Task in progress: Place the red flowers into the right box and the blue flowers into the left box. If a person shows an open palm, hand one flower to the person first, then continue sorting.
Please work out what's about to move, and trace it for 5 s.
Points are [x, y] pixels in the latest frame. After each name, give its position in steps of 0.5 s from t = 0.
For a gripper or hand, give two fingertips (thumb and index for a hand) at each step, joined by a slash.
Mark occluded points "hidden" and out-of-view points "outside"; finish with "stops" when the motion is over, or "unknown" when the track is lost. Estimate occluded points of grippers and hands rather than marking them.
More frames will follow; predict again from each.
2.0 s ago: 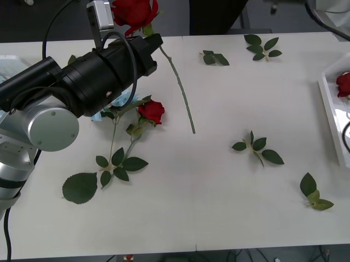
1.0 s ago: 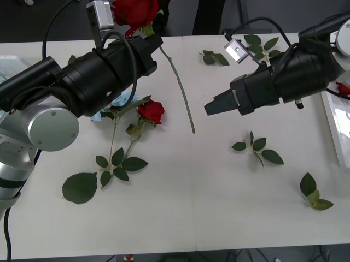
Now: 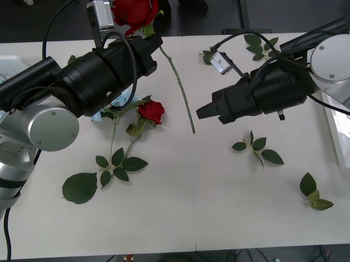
red rose with long bare stem: [160, 52] [160, 52] [160, 52] [160, 52] [157, 53] [163, 52] [236, 45] [331, 41] hidden hidden hidden
robot's left gripper: [158, 36]/[158, 36] [158, 36]/[158, 36] [158, 36]/[158, 36] [158, 36]/[158, 36] [158, 36]/[158, 36] [168, 35]/[149, 38] [171, 35]/[146, 38] [169, 45]/[144, 47] [121, 88]/[100, 90] [104, 138]/[79, 133] [112, 141]/[87, 135]
robot's right gripper: [198, 113]/[198, 113] [197, 112]/[207, 109] [186, 121]/[200, 113] [177, 120]/[186, 116] [183, 118]/[183, 118] [184, 118]/[184, 118] [252, 102]/[252, 102] outside outside outside outside

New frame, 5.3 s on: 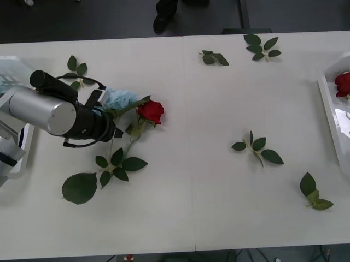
blue flower: [114, 119] [114, 120] [93, 112] [56, 96] hidden hidden hidden [5, 131] [5, 131] hidden [5, 131]
red rose with leafy stem: [137, 134] [136, 134] [129, 130] [119, 124] stops
green leaf sprig: [119, 166] [117, 166] [87, 159] [38, 148] hidden hidden hidden hidden hidden hidden hidden
robot's left gripper: [121, 134]/[96, 129] [119, 134]/[107, 130] [108, 136]/[108, 136] [16, 103]/[16, 103] outside outside outside [12, 92]/outside [81, 127]/[63, 107] [107, 134]/[96, 108] [117, 143]/[106, 120]
robot's right gripper: outside [316, 107]/[334, 101] [280, 111]/[282, 86] [269, 116]/[267, 87] [265, 117]/[264, 88] [264, 116]/[263, 87] stops

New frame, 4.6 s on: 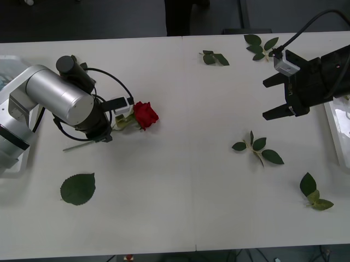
red rose with leafy stem: [120, 125] [120, 125] [120, 125] [120, 125] [121, 126] [122, 125] [124, 118] [132, 99] [173, 61] [215, 43] [237, 40]
human hand: outside outside [165, 39]/[182, 58] [162, 37]/[178, 55] [161, 36]/[176, 53] [159, 35]/[174, 51] [156, 34]/[171, 50] [154, 33]/[169, 49] stops
robot's left gripper: [110, 138]/[100, 112] [118, 143]/[107, 120] [119, 145]/[107, 123] [119, 145]/[107, 123] [114, 135]/[112, 132] [113, 134]/[113, 133] [111, 125]/[111, 125] [120, 111]/[119, 111] [175, 68]/[175, 68] [234, 56]/[233, 56] [249, 57]/[249, 57]
robot's right gripper: [264, 113]/[264, 85] [264, 113]/[265, 85] [264, 113]/[264, 85] [264, 113]/[264, 85] [264, 113]/[264, 84] [264, 112]/[264, 84] [264, 112]/[265, 84] [265, 112]/[266, 84] [266, 115]/[266, 90] [249, 119]/[247, 98] [239, 112]/[234, 94]

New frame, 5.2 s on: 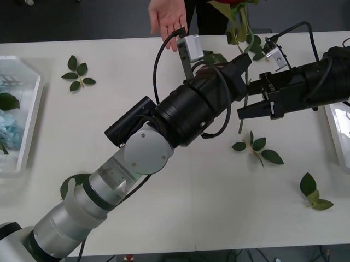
red rose with leafy stem: [241, 39] [240, 38] [240, 37] [241, 34] [242, 32] [258, 16] [246, 4] hidden hidden hidden hidden
human hand: [153, 33]/[168, 49] [154, 33]/[169, 48] [155, 33]/[169, 47] [153, 33]/[168, 47] [151, 33]/[166, 47] [152, 33]/[167, 47] [200, 25]/[195, 28] outside outside outside outside
robot's left gripper: [248, 55]/[248, 55] [247, 54]/[246, 54] [246, 54]/[246, 54] [249, 51]/[239, 53] [256, 42]/[225, 50] [202, 46]/[180, 50] [137, 82]/[121, 69] [94, 146]/[88, 105] [77, 162]/[84, 139] [79, 165]/[85, 141] [79, 165]/[85, 141]
robot's right gripper: [237, 111]/[234, 93] [242, 119]/[236, 101] [237, 111]/[237, 110] [237, 111]/[237, 111] [237, 110]/[237, 110] [250, 74]/[250, 74] [236, 20]/[236, 20] outside outside outside [207, 23]/[219, 10]

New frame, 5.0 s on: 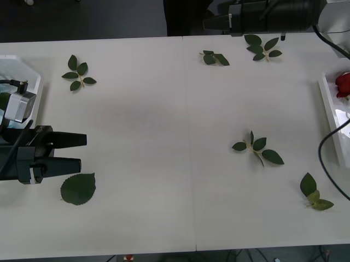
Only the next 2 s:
robot's right gripper: [207, 23]/[219, 10] [256, 87]/[258, 70] [264, 90]/[265, 74] [264, 90]/[264, 74] unknown

